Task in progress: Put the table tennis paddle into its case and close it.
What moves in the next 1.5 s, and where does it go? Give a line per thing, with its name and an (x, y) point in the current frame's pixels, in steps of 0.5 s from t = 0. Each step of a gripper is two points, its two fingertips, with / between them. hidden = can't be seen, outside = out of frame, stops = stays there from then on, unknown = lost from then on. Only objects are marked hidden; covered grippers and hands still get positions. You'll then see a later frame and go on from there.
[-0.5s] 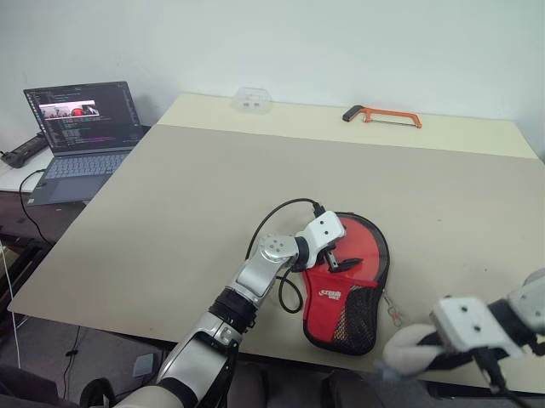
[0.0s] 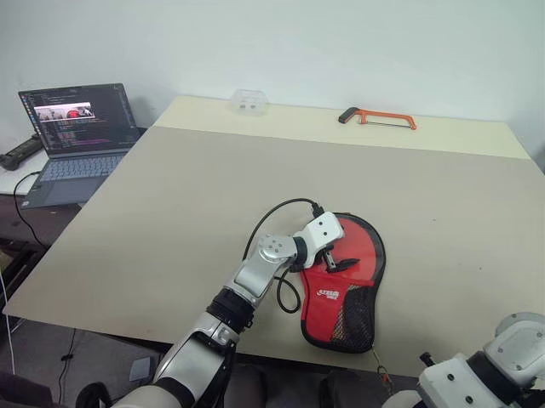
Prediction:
blue and white plush keychain: (404, 403) (394, 337) (415, 316) (409, 293)
left gripper: (344, 229)/(360, 260) (342, 228)/(357, 259) (318, 228)/(330, 261) (231, 181)/(237, 224)
right gripper: (407, 406)/(411, 406) (398, 324)/(398, 344) (404, 281)/(421, 326) (421, 223)/(427, 263)

